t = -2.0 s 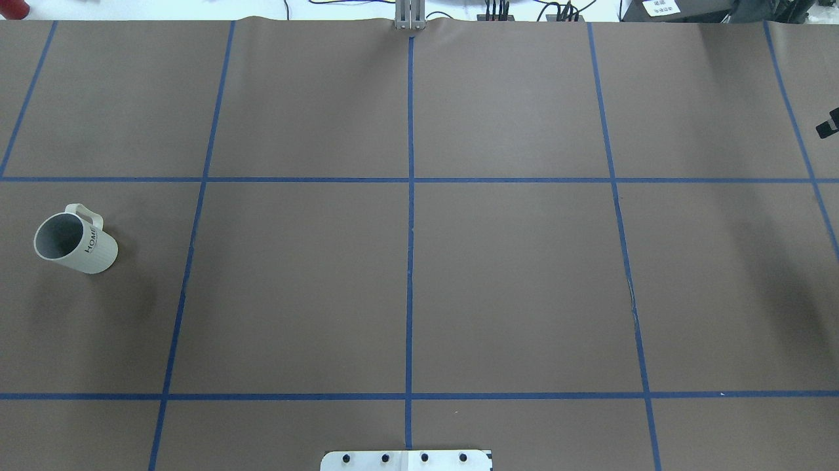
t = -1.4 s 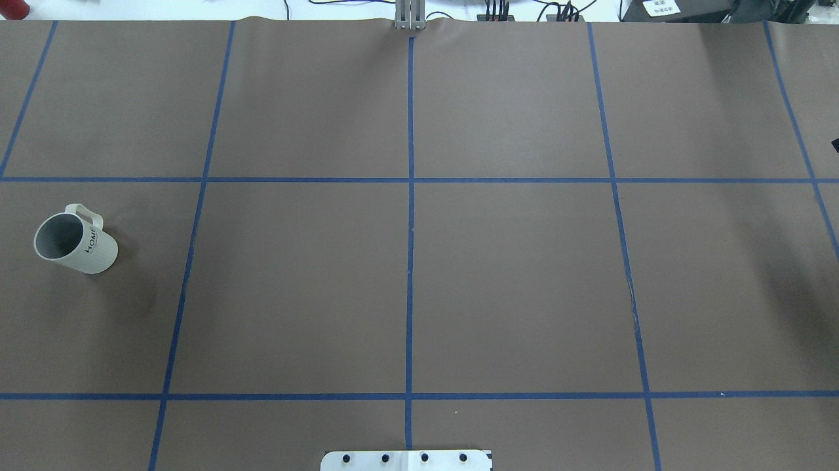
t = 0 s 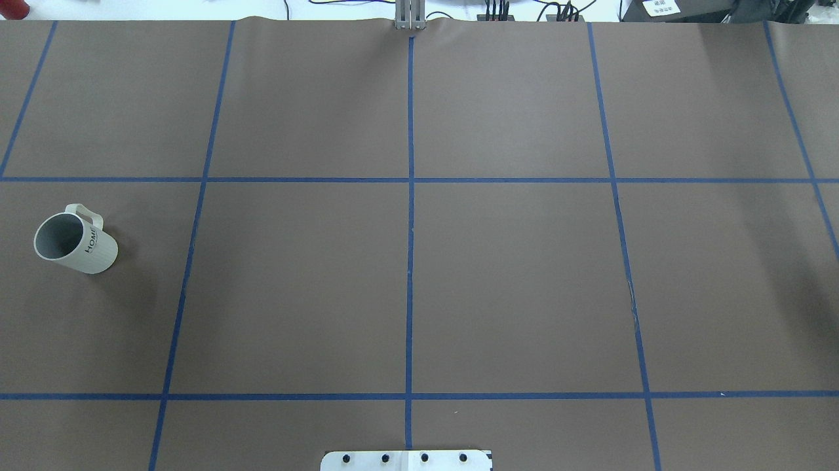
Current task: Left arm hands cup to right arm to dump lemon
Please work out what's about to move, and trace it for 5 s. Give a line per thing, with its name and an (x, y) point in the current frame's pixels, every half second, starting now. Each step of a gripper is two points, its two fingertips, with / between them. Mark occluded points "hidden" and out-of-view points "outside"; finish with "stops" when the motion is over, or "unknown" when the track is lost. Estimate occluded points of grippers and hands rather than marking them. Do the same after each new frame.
white mug: (77, 241) (77, 241) (77, 241) (77, 241) (77, 241) (77, 241) (82, 240) (128, 202) (202, 158) (302, 168) (390, 168)
robot's left gripper: outside outside outside/(19, 197) outside/(33, 234) outside/(43, 241) (12, 240)/(57, 239) (40, 243)/(51, 242) (86, 217)/(87, 217) (174, 163)/(176, 163) (281, 174)/(283, 173) (362, 168)/(365, 168)
robot's right gripper: outside outside outside outside outside outside outside outside outside (808, 156)/(835, 144) (697, 136)/(733, 125)

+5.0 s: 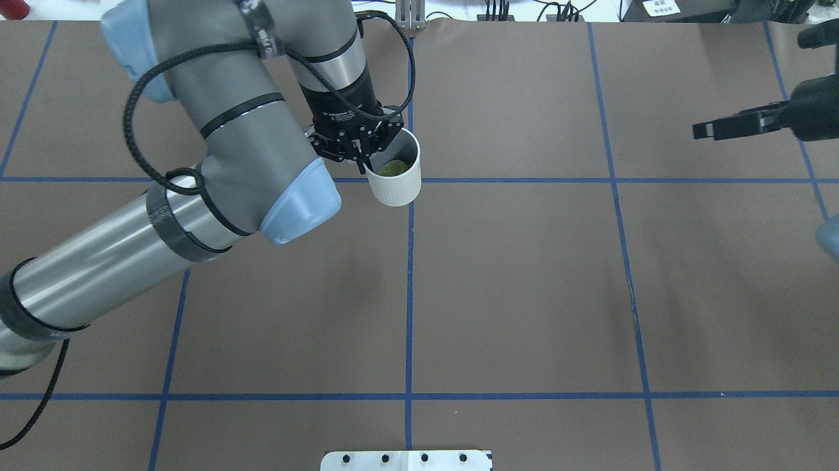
white mug: (393, 167) (444, 158) (451, 147) (445, 147) (448, 151) (455, 158) (465, 167) (471, 176) (477, 183) (481, 187) (482, 189)
yellow-green lemon: (393, 170) (444, 160) (451, 149) (447, 147) (450, 150) (457, 157) (467, 167) (472, 177) (477, 185) (480, 189) (480, 192)
robot's left gripper: (365, 169)/(367, 168) (420, 159)/(423, 159) (426, 152)/(428, 151) (422, 152)/(424, 151) (425, 158)/(427, 157) (434, 166)/(435, 165) (440, 174)/(442, 173) (446, 187)/(448, 185) (450, 192)/(452, 191) (454, 197)/(456, 196) (455, 199)/(458, 198)
robot's right gripper: (691, 136)/(728, 125) (569, 167)/(608, 154) (486, 225)/(529, 207) (450, 251)/(497, 228) (442, 235)/(492, 213) (443, 220)/(493, 200) (445, 209)/(496, 190) (446, 203)/(496, 184) stops

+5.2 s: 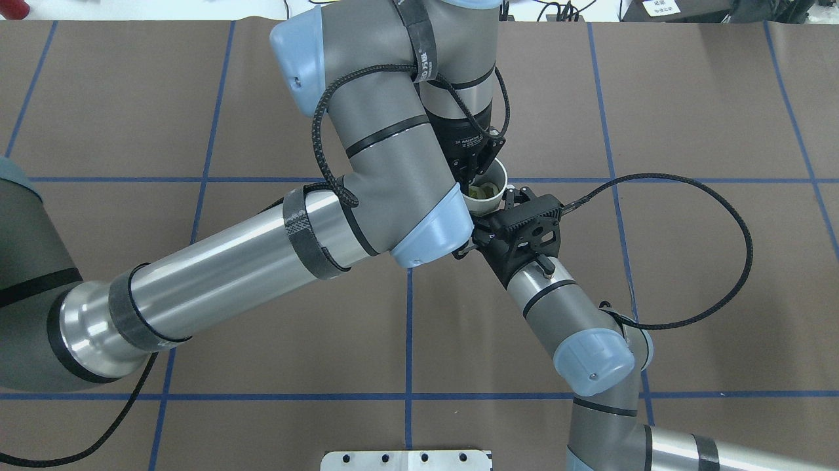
white mug: (481, 190) (496, 184) (555, 173) (669, 164) (744, 138) (809, 140) hidden hidden hidden hidden hidden
yellow-green lemon: (480, 192) (497, 189) (560, 182) (667, 175) hidden hidden hidden hidden hidden hidden hidden
robot's left gripper: (453, 201)/(462, 196) (437, 175)/(486, 147) (422, 150)/(481, 115) (419, 148)/(477, 114) (420, 151)/(478, 116) (422, 154)/(479, 119) (422, 155)/(478, 120) (424, 158)/(481, 123) (425, 157)/(482, 122) (427, 155)/(484, 120) (430, 152)/(488, 115)
robot's right gripper: (443, 199)/(489, 182) (447, 197)/(491, 181) (520, 183)/(562, 170) (635, 175)/(676, 164) (709, 142)/(746, 139) (800, 140)/(829, 148) outside outside outside outside outside

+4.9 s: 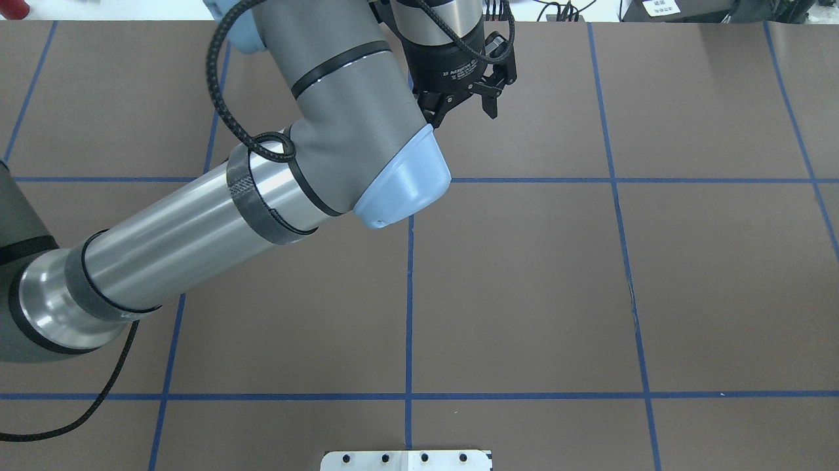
white mug: hidden hidden hidden hidden hidden hidden hidden (827, 82) (737, 63) (609, 87) (544, 118)
robot's left gripper: (430, 153)/(487, 117) (433, 145)/(491, 106) (442, 133)/(504, 92) (445, 128)/(508, 87) (445, 130)/(507, 89) (444, 130)/(506, 90) (439, 131)/(501, 91) (439, 128)/(500, 88) (437, 121)/(498, 81) (432, 119)/(491, 84) (418, 121)/(476, 95)
robot's right gripper: outside outside outside outside outside outside outside outside/(834, 99) (716, 50)/(720, 81) (570, 91)/(599, 101) (477, 139)/(518, 135)

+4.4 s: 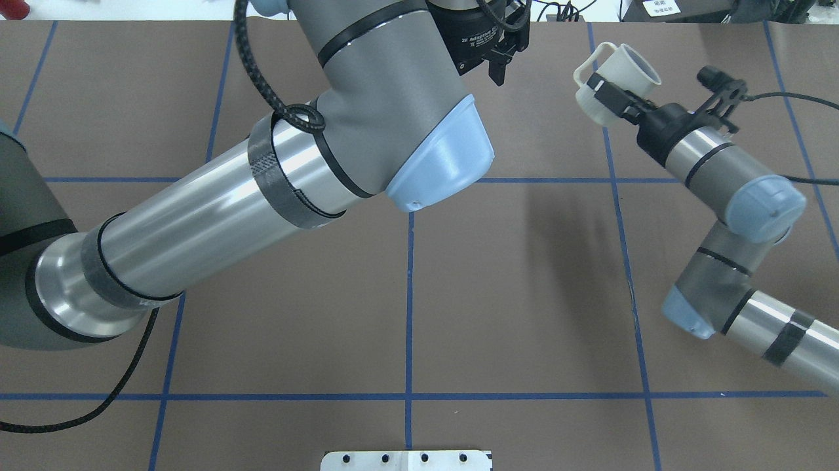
white mug: (616, 84) (551, 115) (486, 146) hidden hidden (475, 153) stops
robot's left gripper: (433, 119)/(493, 84) (420, 120)/(478, 94) (415, 126)/(468, 106) (424, 147)/(472, 129) (432, 156)/(470, 142) (434, 158)/(467, 145) (438, 161)/(465, 150) (442, 161)/(462, 154) (442, 162)/(462, 154) (444, 161)/(459, 155) (451, 157)/(453, 156)
robot's right gripper: (585, 83)/(612, 95) (483, 136)/(523, 133) (442, 164)/(486, 153) (432, 168)/(477, 156) (434, 163)/(479, 152) (434, 159)/(480, 149) stops

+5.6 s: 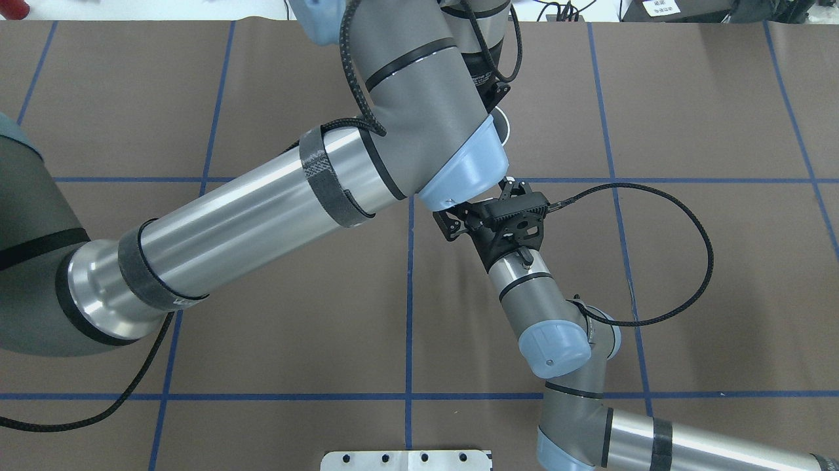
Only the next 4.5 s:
white mug: (478, 140) (472, 101) (404, 119) (243, 184) (139, 209) (60, 233) (62, 251) (66, 260) stops
robot's left gripper: (452, 143)/(454, 142) (439, 99)/(441, 98) (330, 143)/(333, 142) (208, 187)/(210, 187) (91, 200)/(93, 200) (23, 224)/(25, 225) (27, 243)/(29, 243) (16, 242)/(43, 248) outside/(35, 215) outside
robot's right gripper: (442, 184)/(492, 172) (451, 188)/(500, 176) (485, 175)/(530, 164) (552, 150)/(595, 137) (643, 123)/(684, 110) (726, 105)/(763, 96) (735, 103)/(771, 95) (736, 104)/(773, 97) (756, 101)/(792, 95) (795, 120)/(836, 109)

